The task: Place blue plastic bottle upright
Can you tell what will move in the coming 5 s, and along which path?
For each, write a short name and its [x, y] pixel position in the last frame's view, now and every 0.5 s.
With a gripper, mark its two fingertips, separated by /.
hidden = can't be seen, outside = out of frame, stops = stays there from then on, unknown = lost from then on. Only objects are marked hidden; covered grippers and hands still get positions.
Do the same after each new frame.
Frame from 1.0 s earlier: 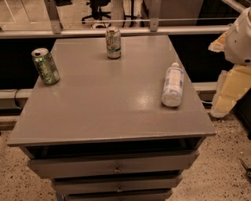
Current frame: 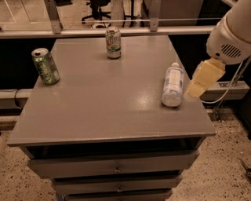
clear plastic bottle with blue and white label: [173, 84] [173, 84] [173, 84] [173, 84] [173, 84] [169, 83] [165, 76] [158, 63] [151, 52] [146, 46] [144, 44]
robot gripper with yellow fingers: [188, 98]/[210, 51] [170, 89]/[201, 56] [151, 79]/[193, 60] [146, 75]/[190, 68] [146, 75]/[187, 72] [154, 73]/[178, 70] [152, 66]/[173, 62] [145, 50]/[162, 45] [137, 36]/[150, 29] [132, 30]/[142, 22] [128, 29]/[138, 18]

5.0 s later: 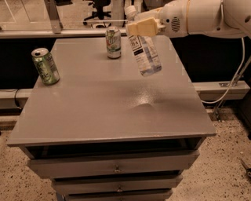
clear plastic bottle with blue and white label: [144, 44] [143, 45] [143, 41] [142, 38] [144, 38] [152, 46] [162, 59] [163, 65] [164, 69] [165, 73] [165, 74]
robot gripper with yellow fingers: [128, 29]/[138, 18] [130, 31]/[140, 20] [134, 28]/[145, 16] [133, 27]/[144, 12] [136, 27]/[146, 12] [148, 39]/[157, 21] [159, 56]/[168, 36] [162, 62]/[172, 42] [164, 66]/[174, 47] [167, 76]/[174, 49] [178, 93]/[176, 39]

